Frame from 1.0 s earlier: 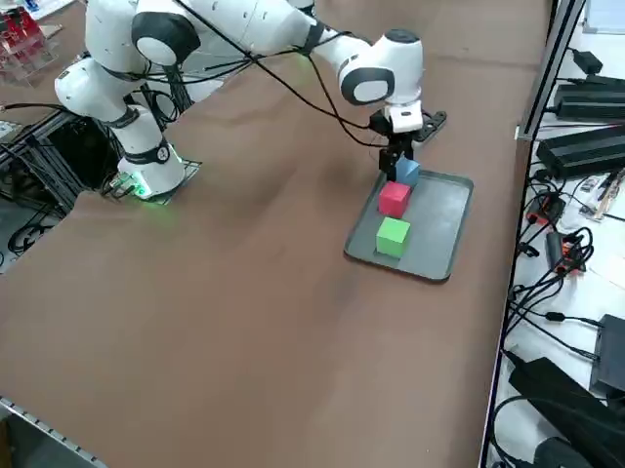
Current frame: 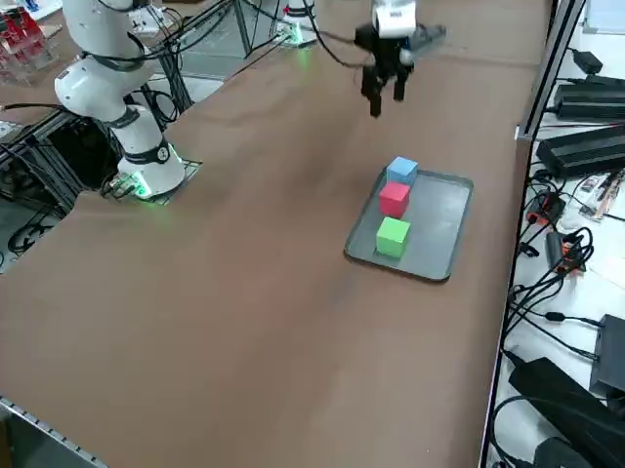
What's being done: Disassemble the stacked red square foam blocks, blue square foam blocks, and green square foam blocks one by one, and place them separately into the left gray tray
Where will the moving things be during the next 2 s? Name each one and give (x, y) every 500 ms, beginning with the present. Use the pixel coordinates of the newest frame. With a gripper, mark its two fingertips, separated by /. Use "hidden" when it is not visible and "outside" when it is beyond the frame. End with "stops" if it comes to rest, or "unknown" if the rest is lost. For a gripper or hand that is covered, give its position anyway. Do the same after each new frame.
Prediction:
gripper: (374, 115)/(399, 100) (349, 88)/(377, 75) (322, 82)/(347, 68) (297, 73)/(319, 52) (289, 72)/(307, 50)

